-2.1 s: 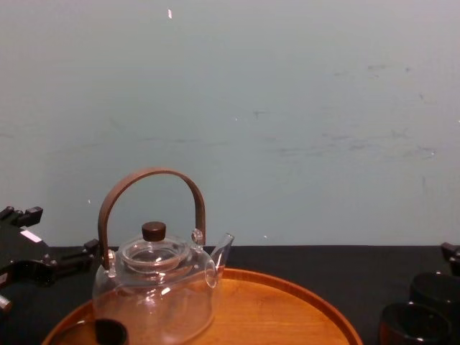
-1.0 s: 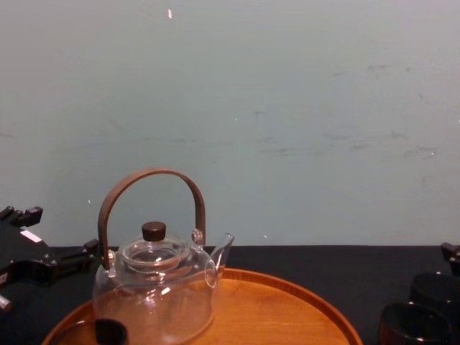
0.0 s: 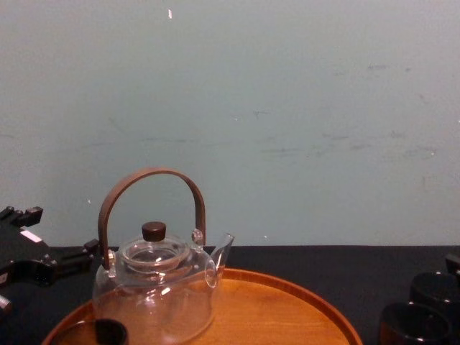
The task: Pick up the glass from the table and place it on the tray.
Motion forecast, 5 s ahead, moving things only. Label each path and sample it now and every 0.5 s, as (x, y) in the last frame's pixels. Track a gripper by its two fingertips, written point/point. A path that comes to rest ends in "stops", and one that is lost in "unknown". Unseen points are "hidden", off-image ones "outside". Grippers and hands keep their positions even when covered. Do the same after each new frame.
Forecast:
right gripper: (448, 261)/(459, 229) (447, 296)/(459, 262) (425, 332)/(459, 295) (411, 344)/(459, 313) (401, 344)/(458, 321) (388, 344)/(447, 324) (377, 344)/(435, 324) (372, 344)/(428, 323) (370, 344)/(421, 321) (369, 344)/(416, 320) (369, 344)/(416, 320)

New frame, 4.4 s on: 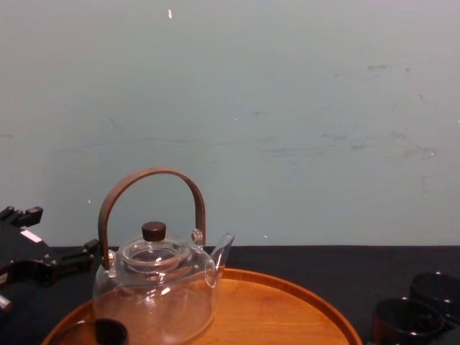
smoky glass tumbler: (408, 333) (408, 333) (408, 334) (410, 328) (391, 326) (357, 330) (334, 334) (314, 337) (299, 340) (295, 342) (292, 344)
right gripper: (369, 344)/(416, 320) (369, 344)/(416, 320) (369, 344)/(416, 321) (373, 343)/(419, 314) (353, 344)/(400, 315) (323, 344)/(366, 321) (302, 344)/(343, 326) (284, 344)/(324, 330) (270, 344)/(309, 335) (267, 344)/(305, 340) (263, 344)/(309, 337)

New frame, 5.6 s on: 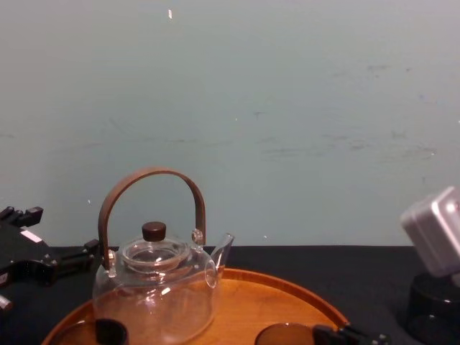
right gripper: (270, 344)/(315, 333) (299, 344)/(345, 315) (331, 343)/(379, 306) (370, 335)/(420, 300) (402, 324)/(453, 295) (419, 318)/(459, 291) (426, 318)/(459, 291) (428, 316)/(459, 289) (422, 308)/(459, 281) (414, 301)/(459, 274) (408, 298)/(457, 275)

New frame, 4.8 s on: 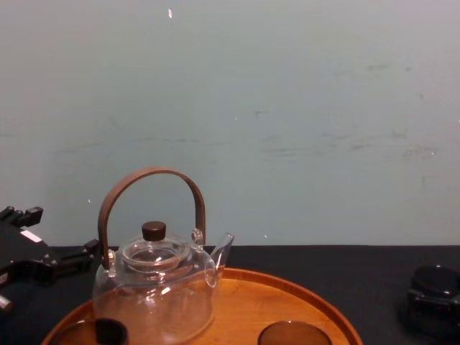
smoky glass tumbler: (438, 302) (437, 301) (438, 300) (421, 285) (400, 275) (373, 272) (346, 269) (327, 266) (315, 267) (309, 273) (306, 281)
right gripper: (410, 298)/(459, 272) (406, 298)/(453, 280) (407, 298)/(454, 280) (390, 285)/(434, 265) (369, 276)/(411, 254) (342, 275)/(383, 250) (315, 273)/(355, 245) (297, 272)/(335, 241) (286, 273)/(322, 242) (280, 280)/(315, 248) (277, 289)/(311, 256)

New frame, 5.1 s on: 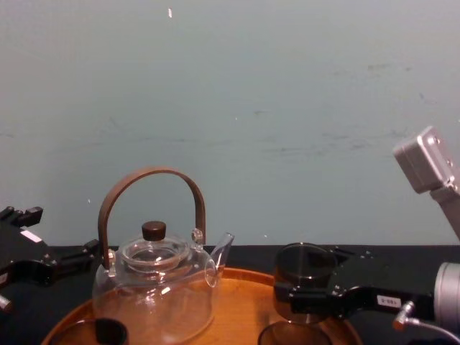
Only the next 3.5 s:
smoky glass tumbler: (305, 283) (302, 294) (299, 304) (296, 313) stops
right gripper: (276, 290)/(310, 258) (276, 291)/(311, 257) (275, 292)/(312, 256) (276, 290)/(314, 253) (281, 274)/(319, 238) (304, 254)/(341, 219) (345, 255)/(384, 221) (394, 270)/(437, 236)

